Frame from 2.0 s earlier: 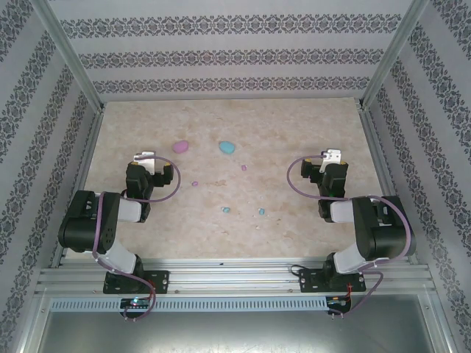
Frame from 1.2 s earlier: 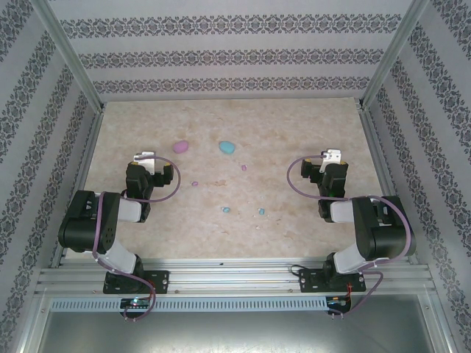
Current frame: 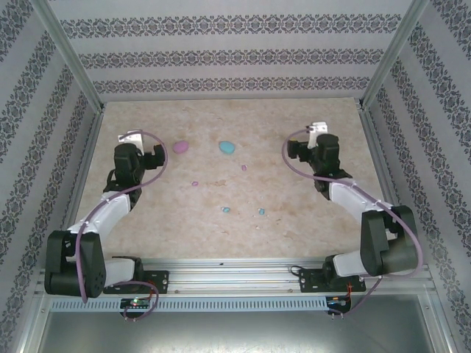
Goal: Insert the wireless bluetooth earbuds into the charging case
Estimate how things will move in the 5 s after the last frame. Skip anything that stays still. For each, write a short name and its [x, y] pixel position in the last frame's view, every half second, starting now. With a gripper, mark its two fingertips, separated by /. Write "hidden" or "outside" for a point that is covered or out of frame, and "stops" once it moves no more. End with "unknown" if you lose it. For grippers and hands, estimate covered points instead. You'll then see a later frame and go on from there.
blue charging case: [227, 147] [227, 147] [227, 147] [227, 147] hidden [234, 160] [227, 162] [223, 163] [222, 163] [224, 143] [224, 132]
robot's left gripper: [131, 148]/[158, 145] [149, 169]/[173, 165] [158, 175]/[180, 171] [162, 177]/[182, 172] [162, 172]/[182, 167] [169, 163]/[185, 158] [193, 170]/[205, 163] [212, 165]/[220, 159] [218, 161]/[220, 159] [216, 140]/[218, 138] [219, 132]/[220, 129]
robot's right gripper: [294, 140]/[319, 138] [230, 147]/[251, 137] [217, 144]/[236, 134] [222, 153]/[236, 142] [227, 156]/[234, 151] [234, 169]/[240, 164] [224, 175]/[229, 168] [220, 172]/[225, 165] [222, 171]/[227, 164] [233, 150]/[245, 144] [230, 130]/[236, 135]

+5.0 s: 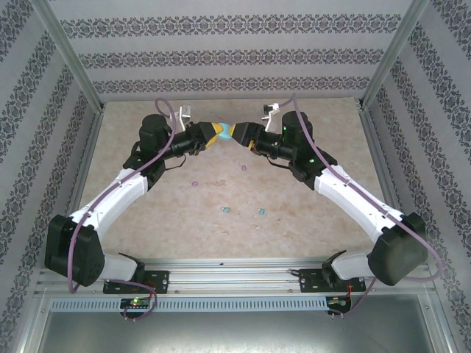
blue charging case: [224, 132] [224, 129] [224, 129] [224, 128] [232, 132] [244, 138] [241, 149] [236, 152] stops
robot's left gripper: [219, 132]/[220, 129] [218, 130]/[219, 127] [219, 130]/[220, 127] [221, 130]/[221, 127] [222, 128]/[224, 125] [200, 140]/[211, 153] [223, 148]/[227, 168] [230, 144]/[233, 161] [232, 146]/[234, 158] [232, 147]/[234, 159] [233, 150]/[234, 160]
robot's right gripper: [230, 131]/[237, 136] [228, 127]/[233, 134] [224, 132]/[227, 137] [225, 128]/[228, 135] [228, 128]/[229, 131] [246, 138]/[247, 142] [243, 149]/[244, 153] [238, 152]/[239, 156] stops

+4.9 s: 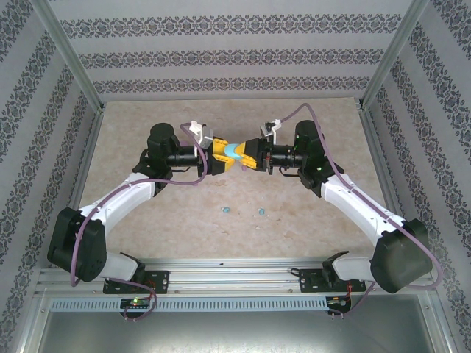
blue charging case: [234, 152] [233, 152] [233, 152] [233, 153] [233, 155] [231, 159] [231, 160] [230, 160] [229, 160] [229, 157] [229, 154]
robot's left gripper: [233, 149]/[234, 160] [232, 148]/[234, 160] [232, 149]/[233, 162] [232, 151]/[233, 159] [231, 154]/[231, 162] [230, 159]/[229, 167] [230, 160]/[229, 167] [230, 161]/[228, 169] [229, 162]/[227, 169] [228, 158]/[227, 166] [227, 157]/[226, 165]
robot's right gripper: [236, 153]/[237, 157] [234, 154]/[235, 158] [234, 154]/[235, 158] [234, 153]/[235, 159] [245, 148]/[250, 152] [243, 166]/[251, 159] [237, 173]/[247, 161] [230, 168]/[238, 157] [230, 167]/[234, 160] [233, 159]/[236, 155] [238, 143]/[244, 140]

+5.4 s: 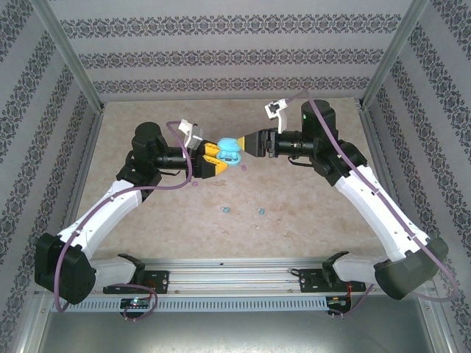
blue charging case: [229, 152] [219, 150] [208, 149] [203, 151] [201, 155] [201, 156] [201, 158] [200, 159] [200, 160] [207, 160] [212, 162]
robot's left gripper: [227, 156]/[227, 164] [223, 152]/[224, 160] [206, 154]/[209, 160] [200, 157]/[203, 163] [199, 160]/[203, 166] [199, 160]/[203, 167] [199, 163]/[202, 169] [198, 163]/[201, 169] [198, 164]/[201, 171] [205, 164]/[207, 171] [216, 170]/[218, 177]
robot's right gripper: [239, 141]/[247, 139] [245, 143]/[255, 143] [243, 181]/[252, 186] [230, 204]/[234, 207] [225, 210]/[231, 216] [224, 210]/[229, 214] [224, 207]/[229, 211] [224, 205]/[228, 208] [230, 201]/[232, 203] [246, 180]/[248, 181] [241, 168]/[243, 169]

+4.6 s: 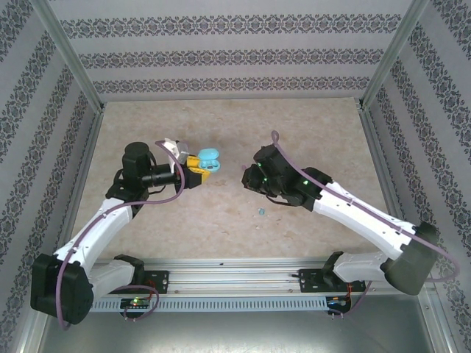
blue charging case: [209, 160] [213, 162] [217, 165] [220, 166] hidden hidden hidden hidden hidden hidden hidden
robot's left gripper: [206, 164]/[209, 171] [217, 170]/[219, 177] stops
robot's right gripper: [246, 178]/[248, 179] [239, 168]/[242, 169] [224, 168]/[226, 168] [221, 170]/[224, 170] [217, 170]/[221, 170] [213, 172]/[222, 171] stops

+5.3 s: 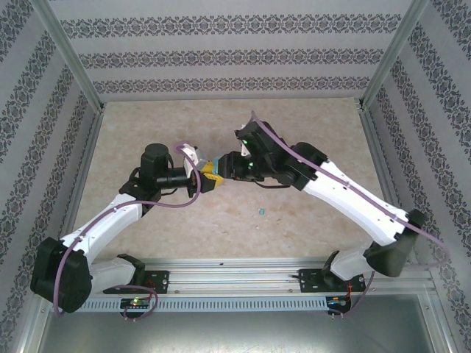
blue charging case: [221, 166] [222, 166] [221, 168] [220, 169] [220, 170] [219, 171] [218, 172] [217, 173] stops
blue earbud: [217, 170] [218, 170] [216, 172] [216, 174] [215, 174] [214, 175] [214, 176] [213, 177] stops
robot's left gripper: [219, 170]/[221, 177] [219, 171]/[222, 177] [218, 172]/[221, 179] [217, 174]/[220, 180] [217, 174]/[220, 180] [216, 175]/[219, 181] [215, 176]/[218, 182] [214, 176]/[217, 183] [213, 179]/[216, 185] stops
robot's right gripper: [220, 169]/[231, 170] [260, 190]/[270, 192] [255, 208]/[261, 209] [248, 216]/[254, 217] [258, 214]/[265, 215] [255, 209]/[264, 210] [257, 207]/[266, 207] [255, 204]/[263, 204] [256, 209]/[264, 209] stops

